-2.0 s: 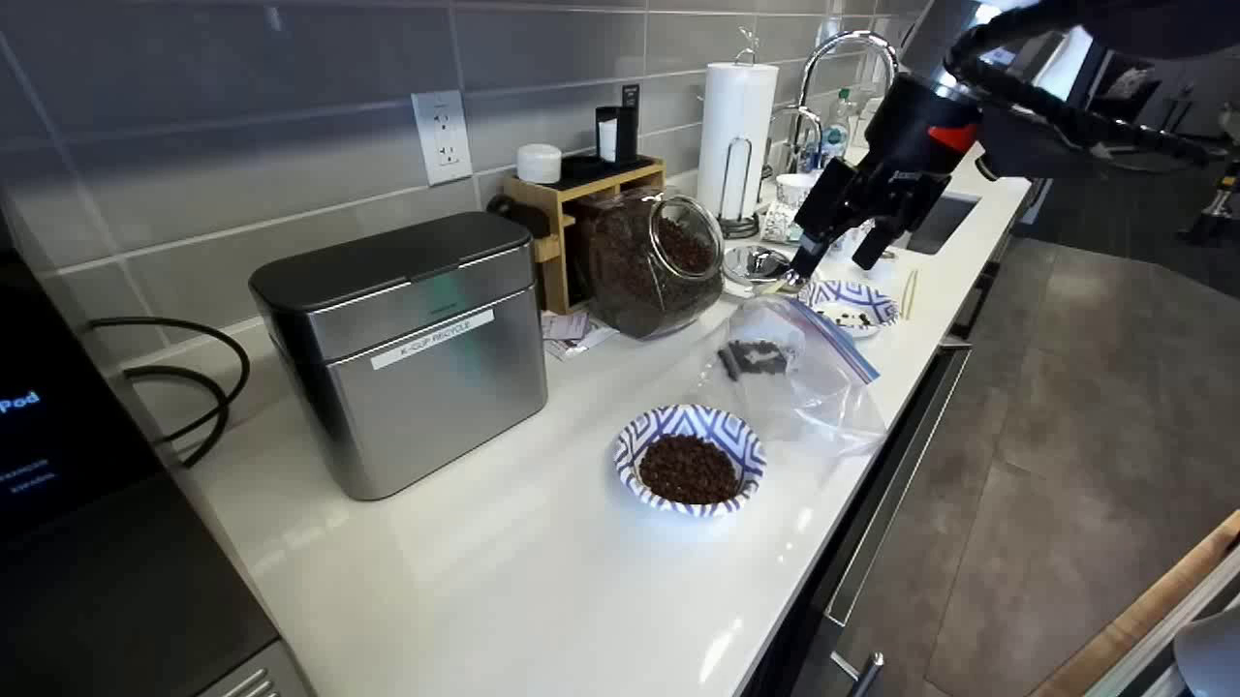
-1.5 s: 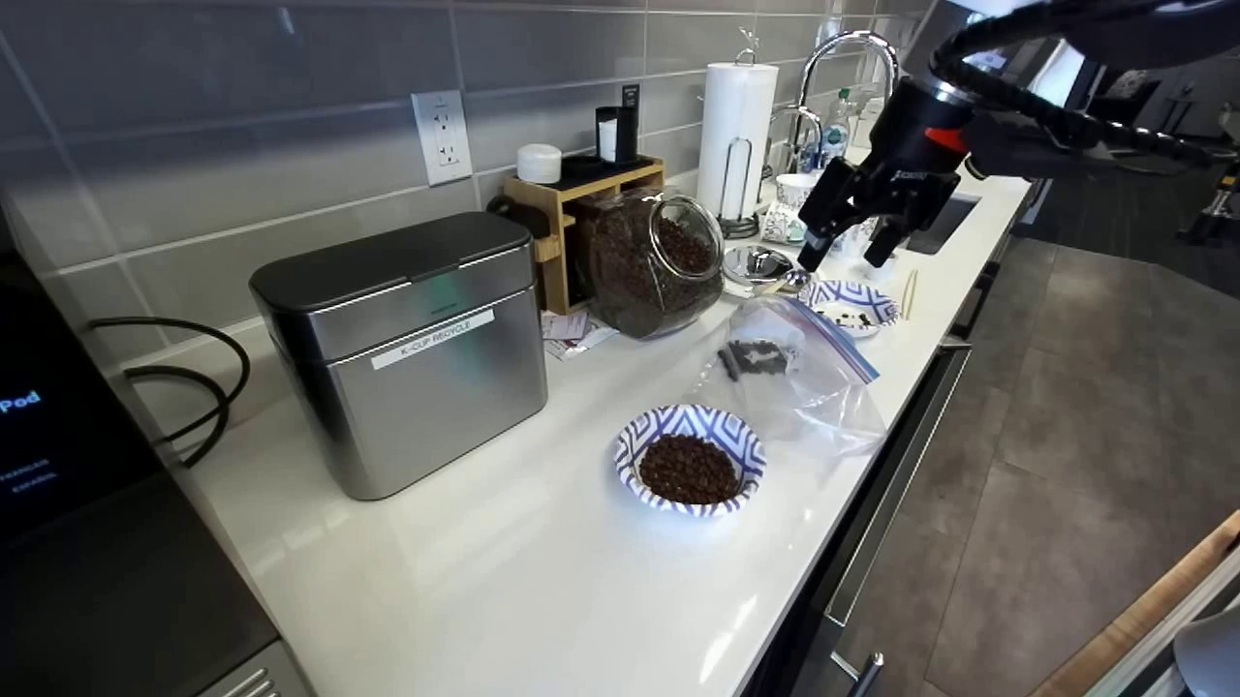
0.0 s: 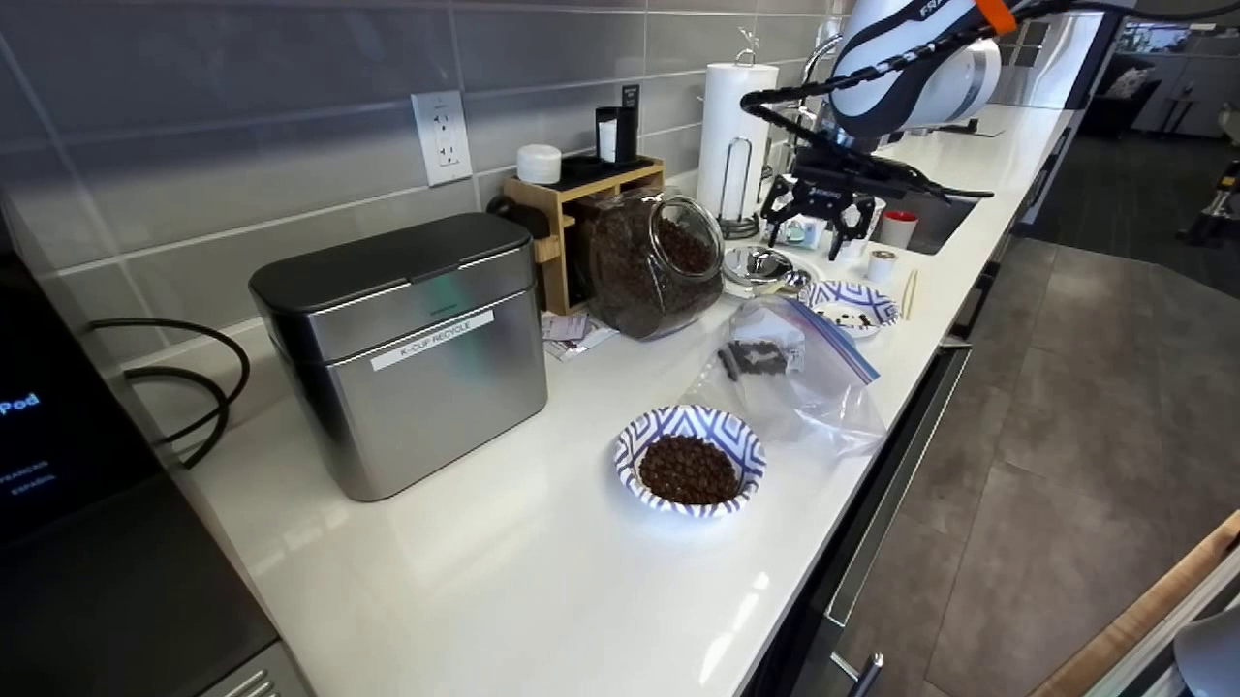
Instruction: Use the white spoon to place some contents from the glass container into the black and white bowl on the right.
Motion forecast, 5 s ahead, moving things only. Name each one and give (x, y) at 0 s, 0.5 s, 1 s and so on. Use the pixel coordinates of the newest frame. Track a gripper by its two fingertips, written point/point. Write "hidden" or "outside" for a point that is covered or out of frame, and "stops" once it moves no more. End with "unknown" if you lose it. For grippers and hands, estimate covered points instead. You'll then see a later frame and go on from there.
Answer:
gripper: (829, 257)/(773, 245) (806, 267)/(753, 255) (799, 283)/(747, 270) (795, 285)/(744, 269) (794, 286)/(744, 270) (789, 293)/(746, 278) stops

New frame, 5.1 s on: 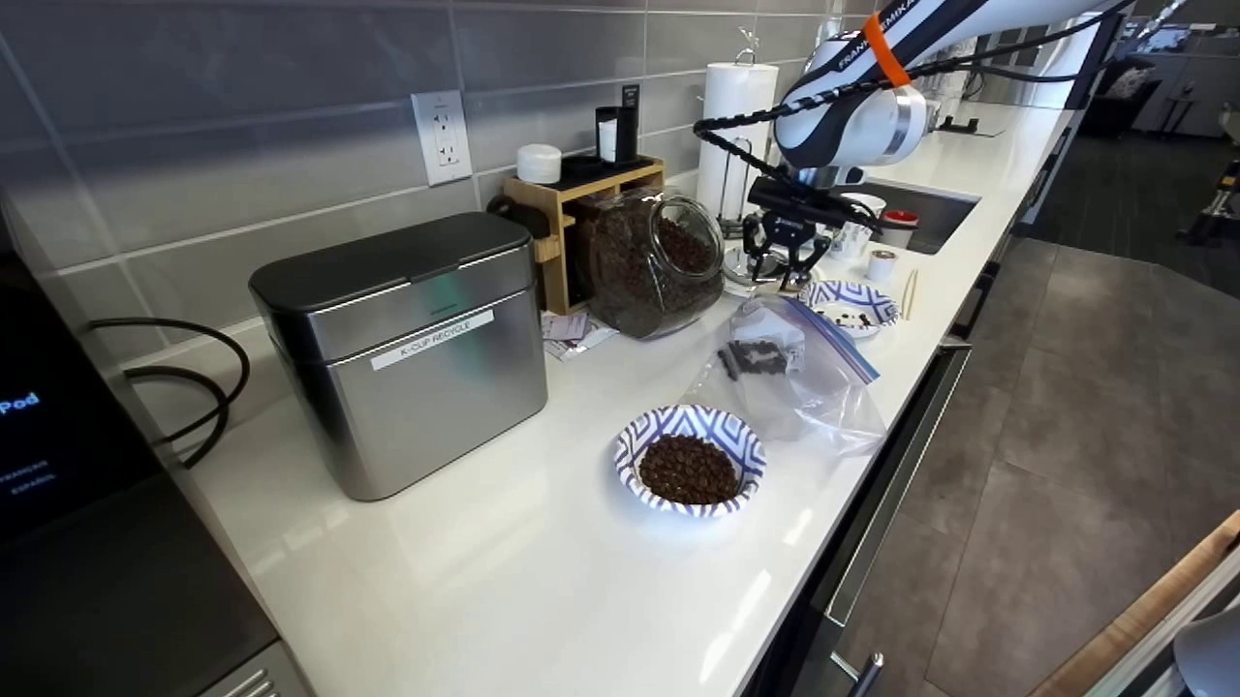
white spoon: (767, 285) (767, 285) (767, 285) (767, 285) (767, 285) (764, 285) (762, 264) (761, 238) (760, 213) (759, 202) (758, 193)
gripper: (782, 287)/(755, 278) (777, 288)/(754, 281) (776, 286)/(752, 280) (777, 288)/(752, 281) (778, 290)/(754, 284) (768, 293)/(758, 291) (765, 288)/(757, 286) (764, 256)/(757, 254) (769, 216)/(762, 213) (768, 192)/(762, 186) (766, 199)/(760, 192)

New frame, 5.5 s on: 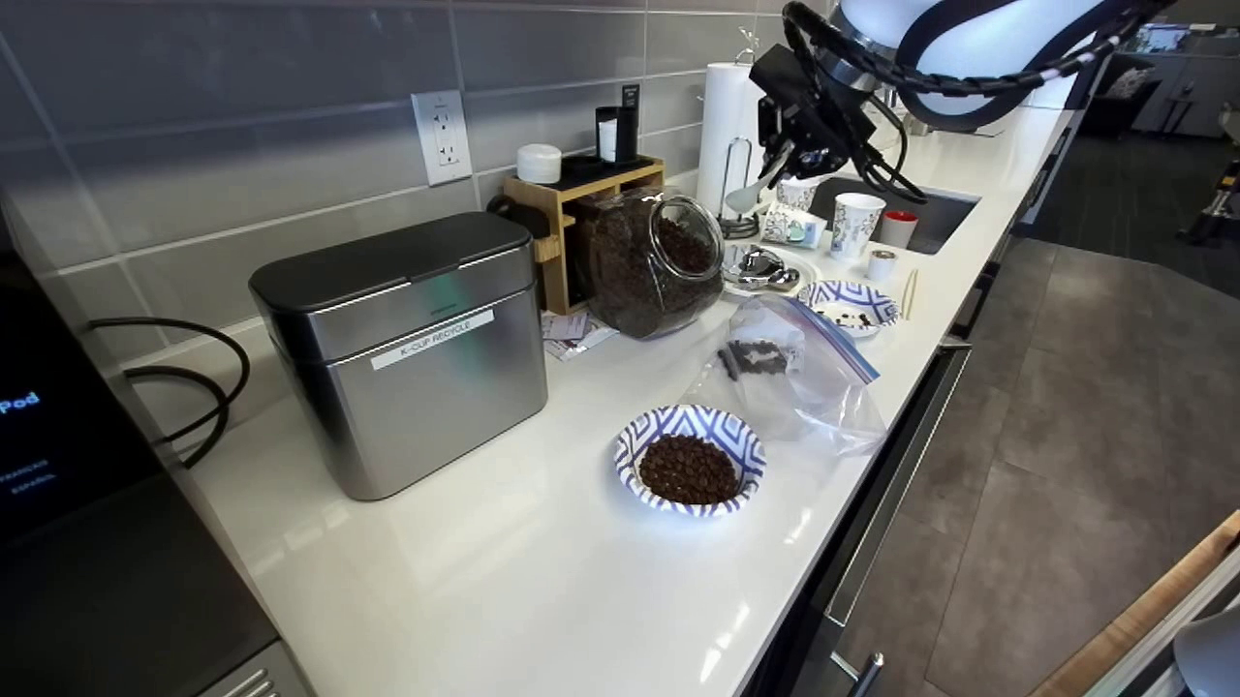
white spoon: (758, 184) (741, 195) (725, 206) (714, 213) (705, 219) (697, 227) (691, 235) (685, 244) (680, 250) stops
gripper: (770, 184)/(763, 178) (759, 181)/(752, 175) (748, 196)/(742, 190) (729, 207)/(723, 201) (718, 210)/(712, 204) (718, 208)/(712, 203) (719, 210)/(712, 205) (732, 218)/(725, 213) (736, 217)/(730, 212) (724, 226)/(718, 220) (715, 233)/(709, 228)

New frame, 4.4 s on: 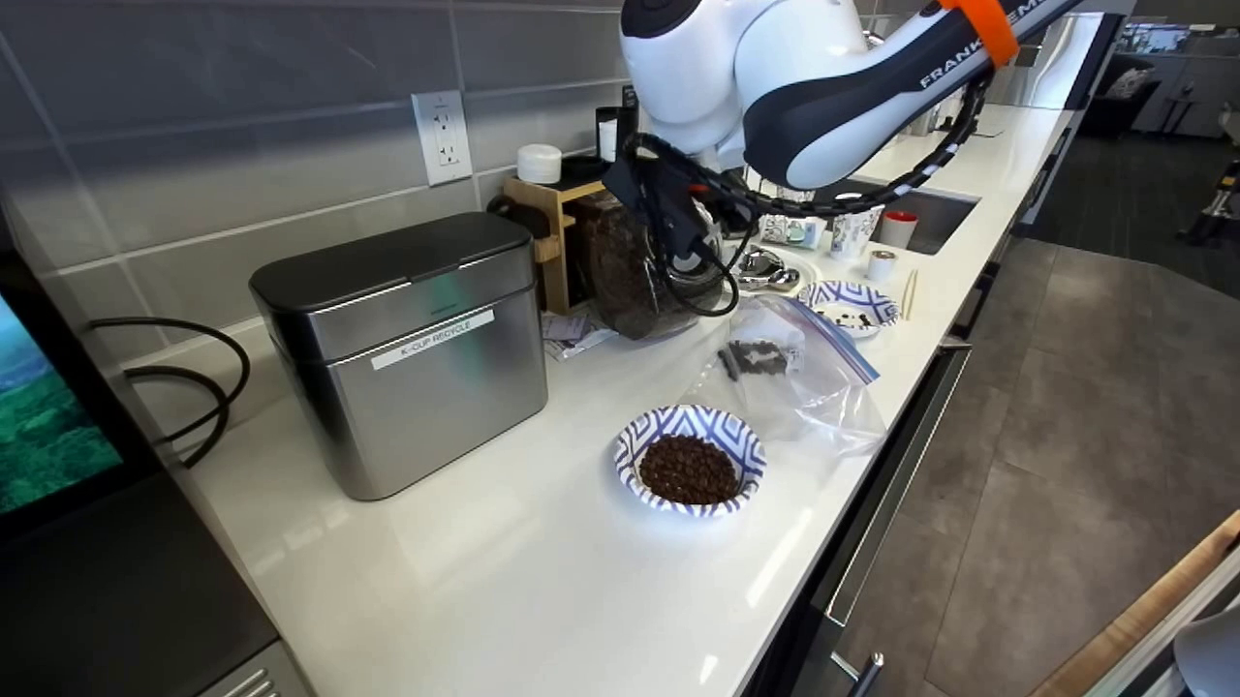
white spoon: (678, 254) (678, 257) (676, 263) (676, 265) (678, 263) (681, 258) (684, 254) (688, 247) (693, 240) (705, 236) (726, 234)
gripper: (727, 223)/(721, 218) (716, 231)/(710, 226) (712, 239)/(707, 234) (709, 246)/(704, 240) (710, 250)/(705, 244) (708, 251)/(704, 245) (707, 250)/(703, 243) (709, 241)/(706, 235) (716, 234)/(713, 228) (733, 232)/(730, 226) (753, 236)/(749, 230)

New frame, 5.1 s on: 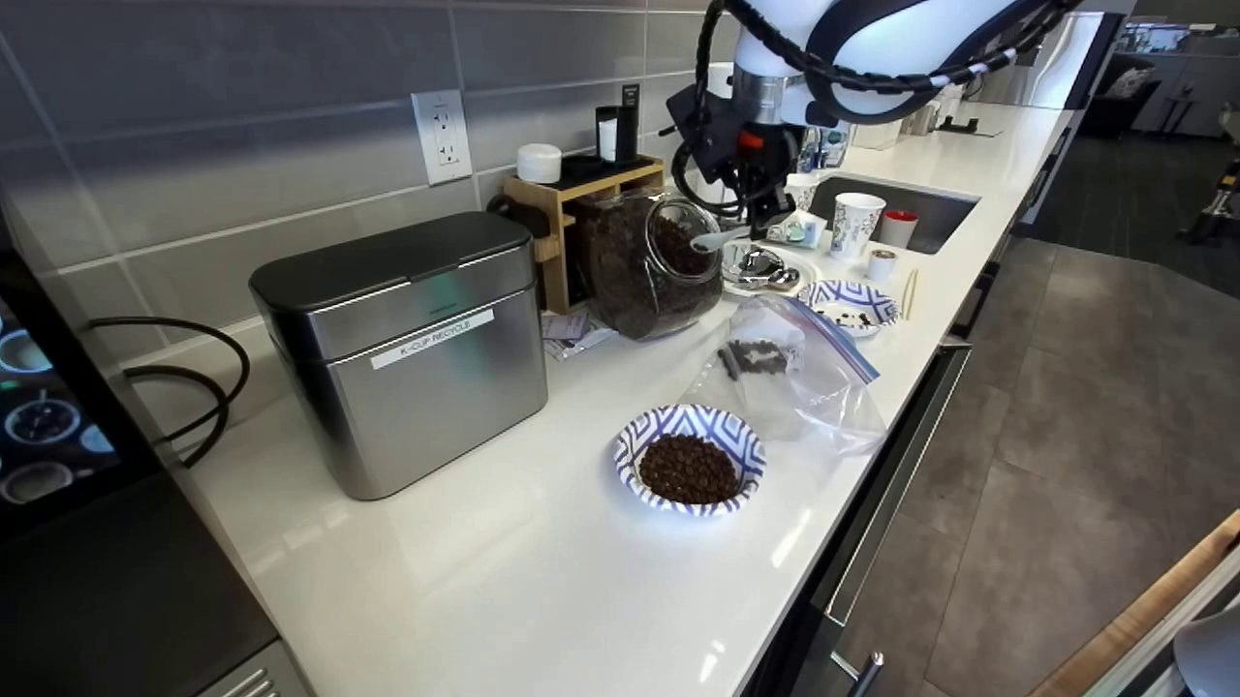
white spoon: (728, 234) (755, 226) (787, 219) (826, 214) (866, 209) (899, 210) (900, 201) (893, 193) (889, 189) stops
gripper: (756, 236)/(753, 230) (782, 228)/(778, 222) (804, 219)/(798, 213) (838, 213)/(831, 208) (876, 206)/(868, 202) (914, 205)/(905, 202) (915, 184)/(907, 181) (910, 171)/(901, 168) (900, 162)/(892, 159) (900, 158)/(891, 155) (900, 141)/(891, 138)

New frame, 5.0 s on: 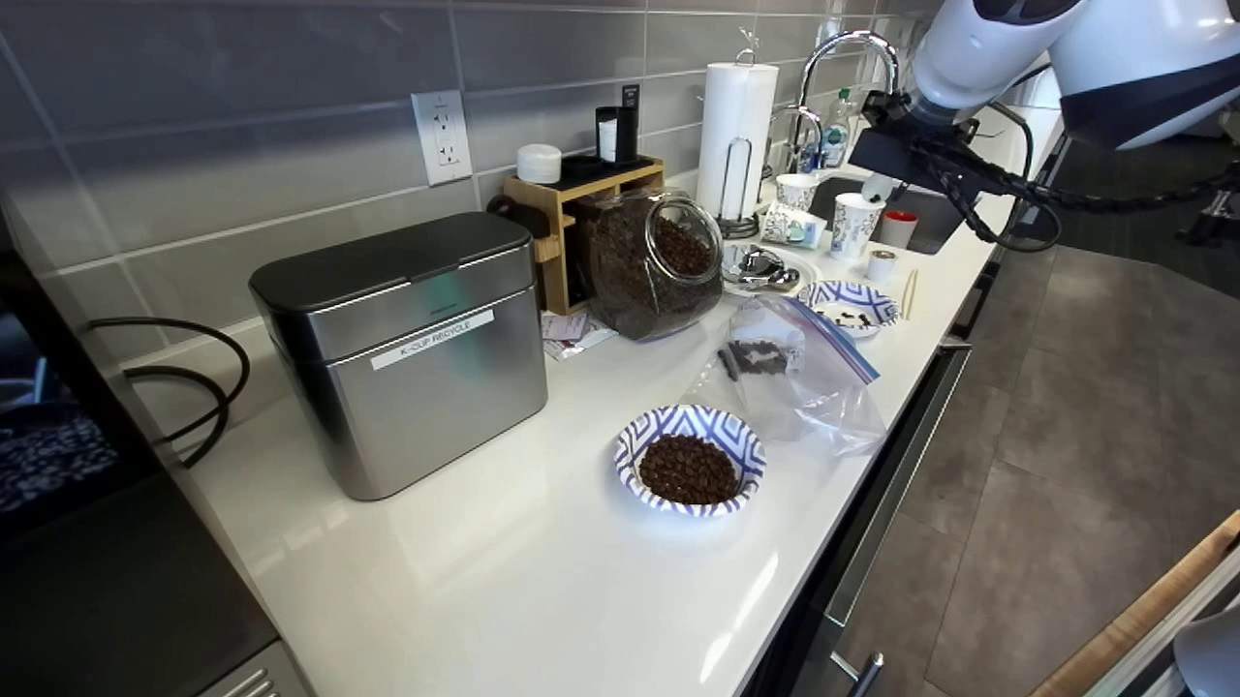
white spoon: (883, 182) (887, 170) (889, 170) (890, 186) (885, 200) (872, 216) (850, 227) (822, 230) (800, 237) (787, 249) (773, 261)
gripper: (900, 141)/(891, 138) (899, 99)/(890, 98) (896, 84)/(886, 83) (904, 139)/(895, 137) (900, 181)/(893, 176) (892, 215)/(886, 209) (873, 225)/(868, 220) (836, 229)/(832, 223) (808, 231)/(804, 226) (812, 245)/(808, 241) (784, 257)/(781, 253)

